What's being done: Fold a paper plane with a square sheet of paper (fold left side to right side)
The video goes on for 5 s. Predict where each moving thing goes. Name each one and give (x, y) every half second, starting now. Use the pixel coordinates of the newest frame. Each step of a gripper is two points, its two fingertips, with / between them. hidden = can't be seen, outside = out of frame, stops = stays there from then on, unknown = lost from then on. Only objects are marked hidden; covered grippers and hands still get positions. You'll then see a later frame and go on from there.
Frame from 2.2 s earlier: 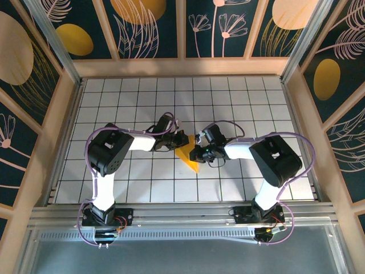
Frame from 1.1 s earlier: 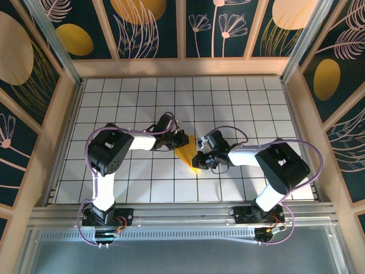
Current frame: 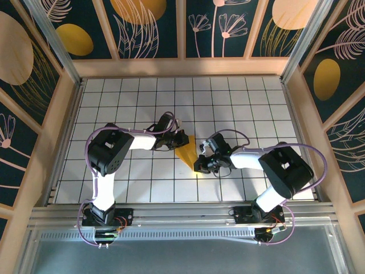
orange folded paper: (186, 151) (186, 151) (186, 151) (186, 151) (186, 150) (184, 139) (181, 120) (179, 119) (178, 119) (181, 118) (183, 119)
robot's left gripper: (188, 142)/(188, 142) (188, 142)/(188, 142) (188, 139)/(191, 138) (171, 125)/(177, 122) (164, 134)/(170, 131) (156, 120)/(165, 116) (171, 112)/(173, 111) (176, 116)/(177, 115) (176, 113)/(176, 113) (179, 114)/(179, 114) (181, 115)/(181, 115)
robot's right gripper: (194, 171)/(194, 171) (194, 171)/(194, 171) (200, 166)/(202, 167) (195, 151)/(201, 151) (190, 149)/(193, 149) (193, 135)/(193, 135) (190, 118)/(190, 118) (185, 122)/(185, 122) (191, 118)/(193, 116) (187, 133)/(191, 129) (186, 125)/(187, 124)

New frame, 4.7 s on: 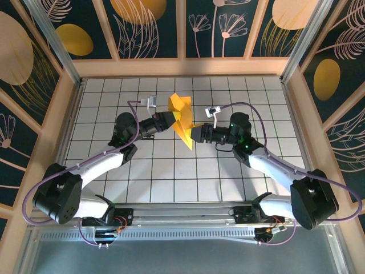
orange folded paper: (182, 118) (183, 119) (185, 113) (189, 126) (193, 138) (195, 143) (195, 143) (195, 143) (194, 143) (181, 138) (183, 140)
robot's left gripper: (180, 114)/(180, 114) (179, 114)/(181, 114) (145, 111)/(154, 109) (123, 117)/(136, 111) (126, 119)/(139, 114) (143, 126)/(155, 121) (169, 138)/(177, 133) (181, 138)/(186, 135) (186, 135)/(186, 135) (177, 130)/(177, 130) (177, 133)/(177, 133)
robot's right gripper: (186, 131)/(189, 129) (187, 124)/(187, 124) (188, 119)/(188, 119) (197, 140)/(197, 140) (191, 148)/(196, 144) (193, 132)/(208, 129) (213, 128)/(228, 134) (219, 124)/(232, 132) (221, 126)/(233, 133) (215, 127)/(227, 131) (199, 143)/(208, 142)

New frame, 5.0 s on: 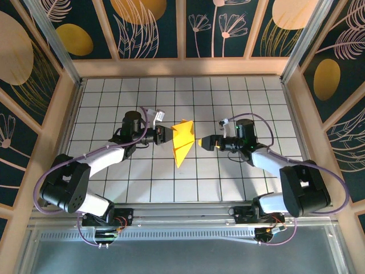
orange folded paper: (183, 140) (184, 142) (184, 142) (186, 144) (188, 147) (189, 148) (190, 149) (190, 149) (191, 149) (193, 149) (197, 150)
robot's left gripper: (177, 133)/(177, 133) (177, 134)/(177, 134) (177, 134)/(177, 134) (177, 136)/(177, 136) (168, 136)/(174, 136) (175, 146)/(183, 149) (188, 154)/(198, 160) (185, 155)/(194, 162) (185, 156)/(190, 160) (187, 157)/(187, 157) (192, 159)/(192, 159)
robot's right gripper: (199, 142)/(209, 141) (193, 146)/(200, 143) (188, 148)/(193, 145) (189, 140)/(191, 138) (192, 137)/(192, 137) (197, 136)/(197, 136) (199, 138)/(199, 138) (199, 139)/(199, 139) (199, 139)/(199, 139) (199, 139)/(199, 139) (219, 129)/(223, 132)

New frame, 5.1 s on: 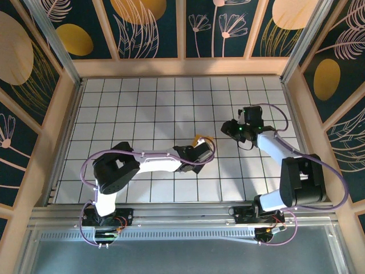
robot's left gripper: (195, 159)/(195, 159) (199, 155)/(199, 155) (201, 157)/(201, 157) (199, 155)/(199, 155) (199, 152)/(199, 152) (199, 154)/(199, 154) (199, 154)/(199, 154) (198, 156)/(199, 154) (192, 151)/(196, 148) (194, 150)/(195, 149) (194, 151)/(194, 151)
robot's right gripper: (222, 129)/(226, 132) (223, 137)/(227, 140) (220, 140)/(224, 142) (209, 141)/(214, 143) (202, 140)/(207, 143) (198, 141)/(203, 143) stops

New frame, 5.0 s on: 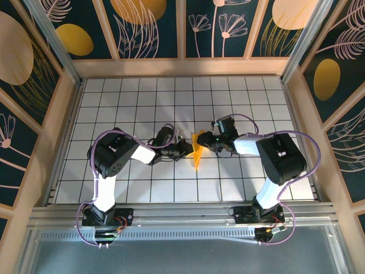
robot's left gripper: (194, 151)/(194, 151) (194, 151)/(194, 151) (194, 151)/(194, 151) (194, 151)/(194, 151) (194, 151)/(194, 151) (194, 151)/(194, 151) (194, 151)/(194, 151) (194, 151)/(194, 151) (187, 147)/(190, 145) (199, 154)/(199, 154) (200, 158)/(200, 158)

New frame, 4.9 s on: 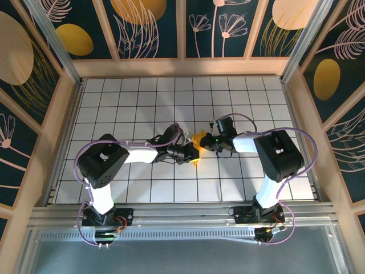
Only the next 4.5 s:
robot's right gripper: (200, 145)/(200, 145) (200, 145)/(200, 145) (200, 145)/(200, 145) (200, 145)/(200, 145) (200, 144)/(200, 144) (200, 148)/(200, 148) (199, 147)/(199, 147) (199, 146)/(199, 146) (200, 144)/(200, 145) (203, 138)/(203, 138)

